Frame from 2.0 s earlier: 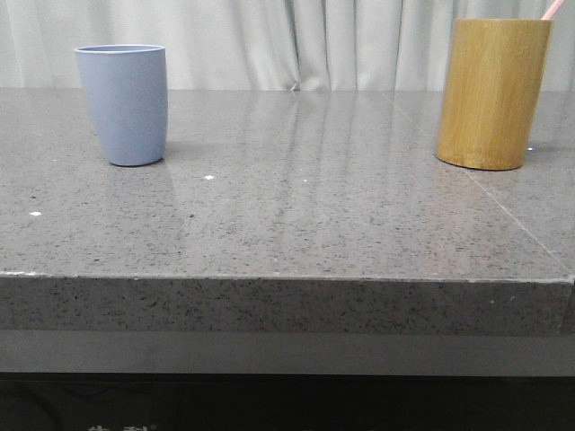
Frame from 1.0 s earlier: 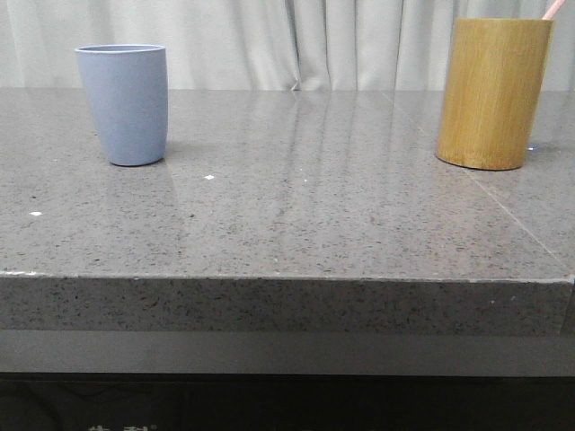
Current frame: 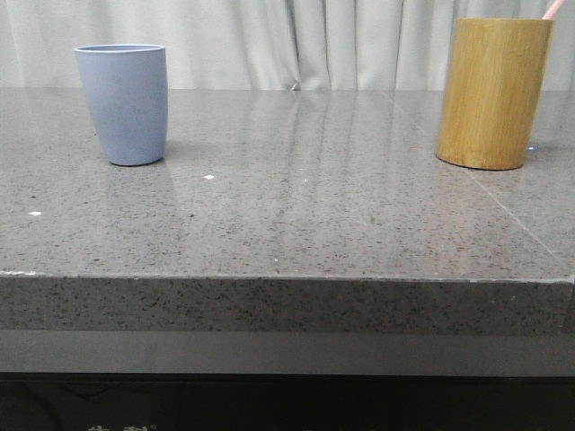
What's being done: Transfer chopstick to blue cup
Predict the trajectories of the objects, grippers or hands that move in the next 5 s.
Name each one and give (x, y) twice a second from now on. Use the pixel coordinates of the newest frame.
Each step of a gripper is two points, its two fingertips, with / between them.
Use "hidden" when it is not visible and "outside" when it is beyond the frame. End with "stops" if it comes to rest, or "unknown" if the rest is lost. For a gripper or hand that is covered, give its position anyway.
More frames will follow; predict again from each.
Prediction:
blue cup: (126, 103) (126, 103) (126, 103) (126, 103) (135, 100) (146, 96) (289, 54) (315, 100) stops
black gripper: outside outside outside (50, 44)/(112, 48) (71, 50)/(114, 51) (97, 57)/(117, 56) (243, 18)/(260, 17) (273, 68)/(292, 64) (265, 59)/(307, 57) outside outside

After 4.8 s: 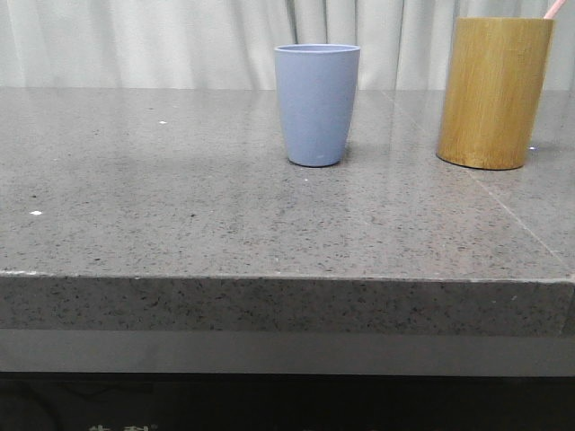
pink chopstick: (530, 43) (530, 43) (532, 37) hidden hidden (323, 13) (334, 34) (342, 49) stops

